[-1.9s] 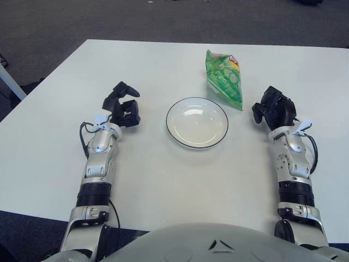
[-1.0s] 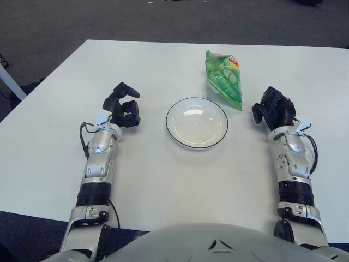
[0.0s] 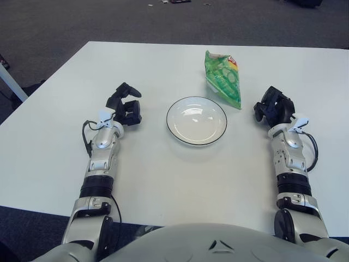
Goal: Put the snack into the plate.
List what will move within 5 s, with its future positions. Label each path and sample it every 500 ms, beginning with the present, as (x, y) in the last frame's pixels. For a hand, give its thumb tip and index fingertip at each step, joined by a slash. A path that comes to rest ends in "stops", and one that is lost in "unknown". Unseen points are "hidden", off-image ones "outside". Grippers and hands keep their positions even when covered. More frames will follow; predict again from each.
right robot hand: (258, 120)/(262, 103) (263, 117)/(267, 102) (271, 105)/(274, 90) (277, 88)/(279, 74) (275, 69)/(277, 61) (267, 65)/(270, 53) (258, 73)/(256, 48) (247, 74)/(239, 44) (234, 74)/(222, 45) (221, 76)/(209, 49) (215, 78)/(205, 52)

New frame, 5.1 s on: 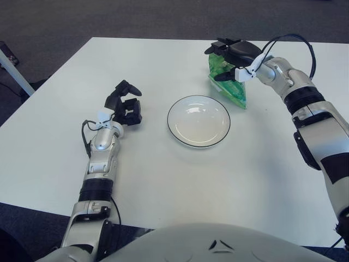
green bag of chips: (228, 77) (227, 76) (228, 75) (230, 75) (236, 76) (241, 77) (245, 78) (248, 78) (253, 77) (255, 77) (246, 58)
right robot hand: (214, 79)/(205, 53) (218, 83)/(210, 61) (220, 86)/(213, 63) (221, 86)/(214, 63) (223, 90)/(219, 68) (226, 93)/(224, 73) (227, 95)/(227, 76) (230, 92)/(231, 76) (235, 87)/(236, 74) (238, 83)/(239, 70) (231, 65)/(232, 50)

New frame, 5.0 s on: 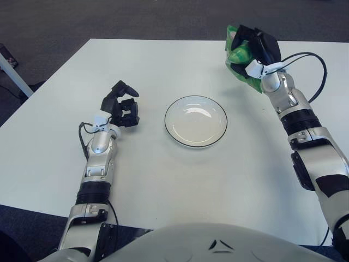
green bag of chips: (246, 58) (239, 51) (224, 53) (201, 65) (191, 73) (190, 86) (200, 106) (205, 111) stops
right robot hand: (231, 65)/(232, 50) (225, 64)/(224, 46) (214, 69)/(210, 50) (199, 85)/(190, 66) (200, 99)/(185, 81) (205, 112)/(185, 97) (209, 127)/(191, 113) (215, 137)/(195, 120) (228, 139)/(192, 119) (240, 140)/(189, 118) (250, 123)/(196, 95)

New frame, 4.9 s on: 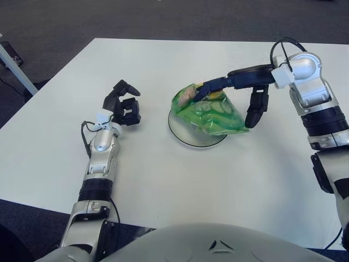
right robot hand: (248, 127)/(194, 100) (258, 107)/(201, 74) (263, 78)/(212, 52) (273, 66)/(221, 41) (262, 75)/(225, 61) (251, 83)/(228, 81) (243, 90)/(232, 97) (247, 93)/(238, 100) (251, 93)/(242, 100) (253, 93)/(245, 98) (253, 93)/(246, 98)

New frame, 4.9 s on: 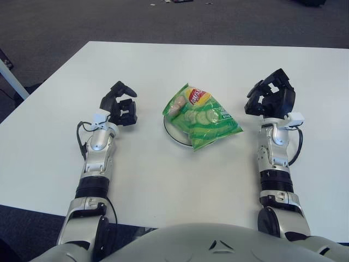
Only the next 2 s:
right robot hand: (255, 92)/(248, 97) (248, 94)/(239, 103) (245, 97)/(238, 106) (244, 99)/(244, 101) (246, 100)/(249, 98)

